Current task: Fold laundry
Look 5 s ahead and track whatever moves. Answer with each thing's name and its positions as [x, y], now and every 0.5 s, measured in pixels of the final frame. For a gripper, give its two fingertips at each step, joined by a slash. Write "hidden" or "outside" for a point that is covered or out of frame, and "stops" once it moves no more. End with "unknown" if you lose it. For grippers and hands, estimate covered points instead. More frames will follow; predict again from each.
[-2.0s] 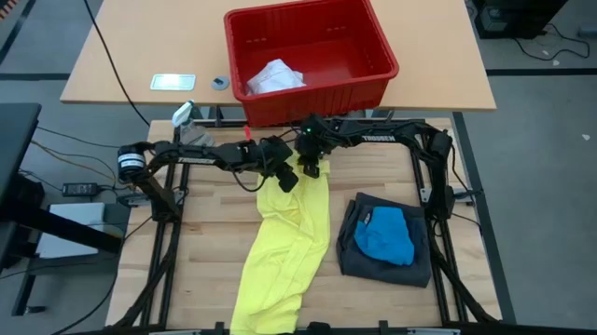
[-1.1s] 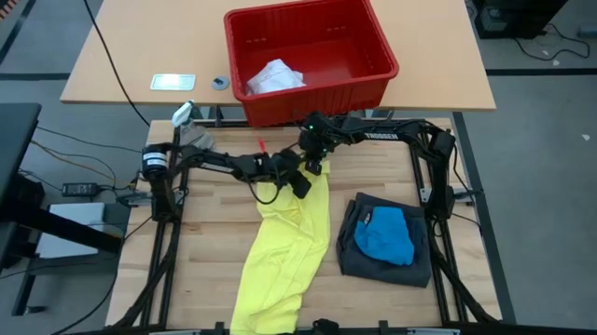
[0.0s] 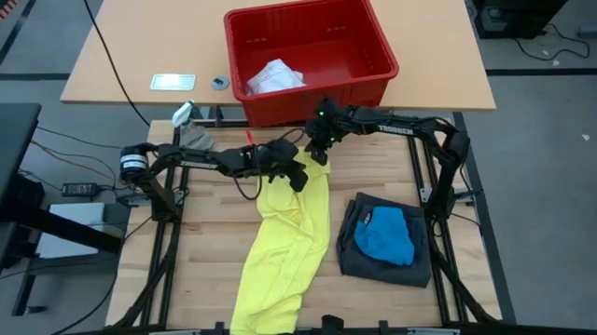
robot's left gripper: [305, 166]/[306, 166] [301, 175]/[307, 181] [298, 177]/[300, 179] [299, 175]/[299, 176] [299, 168]/[301, 170] [299, 165]/[305, 168] [294, 166]/[297, 167] [292, 178]/[292, 178] [292, 189]/[292, 189] [309, 201]/[310, 202] [286, 190]/[290, 195]
robot's right gripper: [305, 151]/[305, 151] [302, 157]/[302, 157] [304, 159]/[304, 159] [306, 158]/[306, 158] [302, 163]/[302, 163] [300, 159]/[300, 159] [300, 157]/[300, 157] [307, 156]/[307, 156] [307, 159]/[307, 159] [319, 167]/[320, 164] [324, 184]/[328, 178]

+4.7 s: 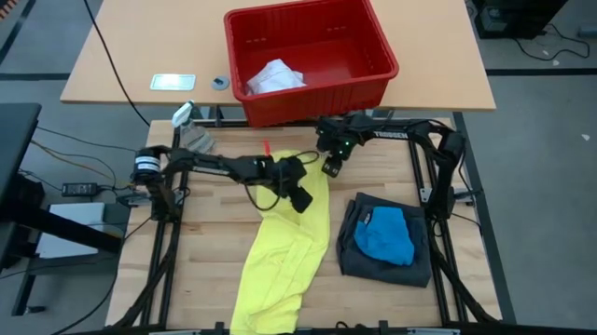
yellow trousers: [284, 243] [280, 239] [277, 236] [273, 233] [273, 233] [273, 233] [273, 233] [273, 233] [273, 233] [274, 229] [274, 219]
robot's left gripper: [304, 194]/[307, 197] [278, 186]/[280, 190] [265, 165]/[268, 169] [270, 158]/[271, 162] [268, 197]/[268, 202] [247, 267]/[245, 275] [235, 300]/[232, 308] [239, 310]/[232, 324] [241, 309]/[239, 315] [239, 323]/[239, 323] [251, 252]/[251, 252]
robot's right gripper: [329, 168]/[333, 162] [314, 201]/[318, 194] [304, 221]/[310, 216] [296, 228]/[302, 222] [294, 251]/[297, 242] [305, 285]/[305, 273] [287, 302]/[287, 290] [291, 326]/[290, 314] [287, 313]/[288, 309] [292, 323]/[292, 323] [291, 251]/[291, 251]

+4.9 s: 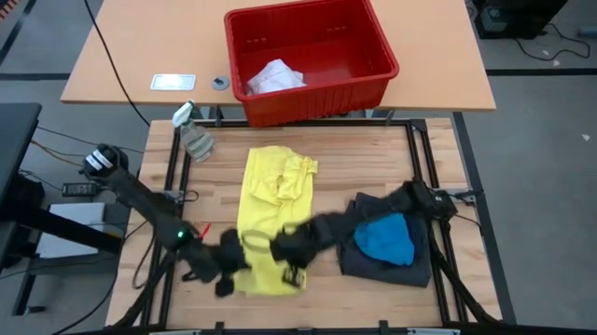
yellow trousers: [274, 221] [274, 213] [274, 213] [274, 213] [271, 226] [268, 238] [267, 237] [267, 234] stops
robot's left gripper: [252, 269]/[252, 270] [251, 217]/[253, 220] [246, 226]/[248, 237] [245, 261]/[242, 273] [249, 267]/[248, 276] [241, 309]/[240, 310] [238, 249]/[238, 250] [241, 239]/[242, 245] [233, 266]/[231, 276] [235, 279]/[232, 289] [243, 267]/[243, 276]
robot's right gripper: [294, 268]/[294, 267] [292, 216]/[298, 210] [289, 240]/[295, 230] [287, 280]/[290, 268] [298, 278]/[300, 270] [297, 311]/[297, 311] [293, 248]/[294, 248] [291, 243]/[297, 236] [282, 278]/[285, 267] [291, 293]/[293, 282] [289, 274]/[290, 265]

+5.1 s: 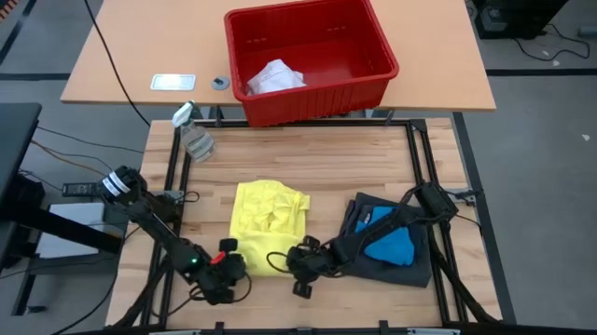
yellow trousers: [268, 230] [264, 235] [260, 241] [255, 234] [252, 237] [251, 245] [250, 255] [243, 265] [211, 278] [199, 283] [199, 283]
robot's left gripper: [244, 268]/[244, 275] [238, 305]/[238, 306] [237, 238]/[237, 238] [236, 217]/[237, 219] [261, 219]/[262, 221] [245, 243]/[245, 243] [247, 264]/[247, 264] [250, 248]/[250, 248] [200, 271]/[200, 271] [201, 266]/[202, 268] [214, 243]/[215, 250]
robot's right gripper: [291, 275]/[293, 268] [292, 301]/[292, 300] [284, 230]/[284, 230] [288, 212]/[292, 210] [277, 240]/[277, 240] [283, 233]/[283, 233] [264, 239]/[264, 239] [280, 216]/[280, 216] [290, 229]/[290, 229] [288, 227]/[288, 227] [272, 215]/[272, 215]

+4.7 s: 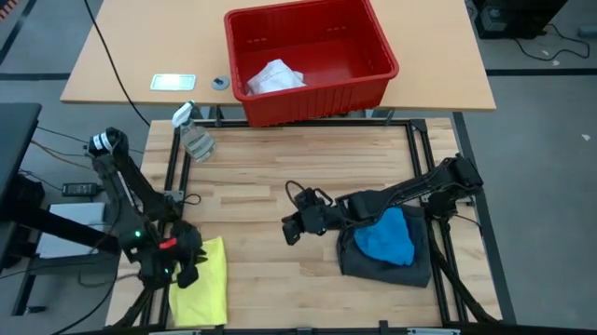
red plastic bin: [310, 59] [310, 59] [310, 59] [310, 59] [310, 59] [311, 57] [315, 59] [321, 71] [322, 83] [321, 92] [320, 101]
white garment: [275, 80] [275, 80] [275, 80] [275, 80] [275, 80] [277, 79] [282, 78] [289, 85] [291, 98] [292, 110] [292, 120]
robot's left gripper: [206, 255]/[207, 260] [219, 237]/[221, 244] [223, 230]/[225, 236] [240, 205]/[244, 209] [261, 145]/[263, 148] [271, 112]/[272, 114] [280, 86]/[283, 90] [291, 91]/[294, 95] [292, 113]/[296, 117] [300, 131]/[304, 136] [299, 142]/[303, 146]
robot's right gripper: [283, 221]/[284, 221] [268, 222]/[268, 222] [274, 222]/[275, 222] [288, 185]/[289, 184] [305, 119]/[305, 119] [328, 73]/[328, 73] [330, 85]/[330, 85] [322, 104]/[322, 104] [324, 88]/[325, 87] [321, 92]/[327, 89] [308, 113]/[317, 108]

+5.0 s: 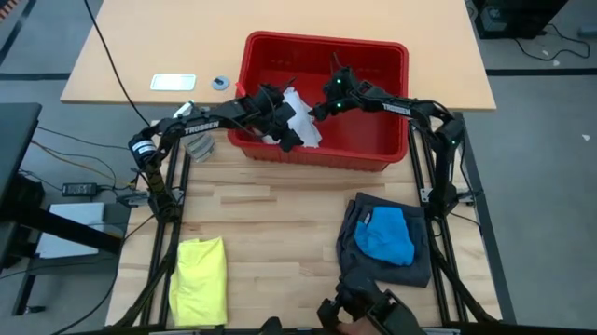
red plastic bin: [320, 101] [320, 101] [320, 101] [320, 101] [320, 101] [321, 102] [321, 99] [322, 94] [310, 67] [305, 61] [305, 61]
white garment: [292, 120] [292, 120] [289, 122] [291, 113] [310, 86] [337, 88] [357, 112] [376, 133] [362, 131] [346, 128] [337, 151]
robot's left gripper: [299, 142]/[303, 146] [300, 139]/[303, 144] [296, 134]/[300, 138] [292, 119]/[296, 123] [298, 125]/[300, 131] [325, 168]/[325, 176] [333, 167]/[335, 175] [330, 140]/[333, 149] [315, 95]/[320, 101] [306, 76]/[311, 81] [313, 85]/[319, 93]
robot's right gripper: [308, 113]/[317, 108] [303, 120]/[312, 118] [294, 131]/[302, 128] [291, 114]/[292, 114] [316, 60]/[316, 59] [345, 69]/[344, 68] [374, 91]/[372, 90] [402, 104]/[400, 102] [393, 104]/[391, 102] [364, 98]/[363, 96] [350, 124]/[348, 122]

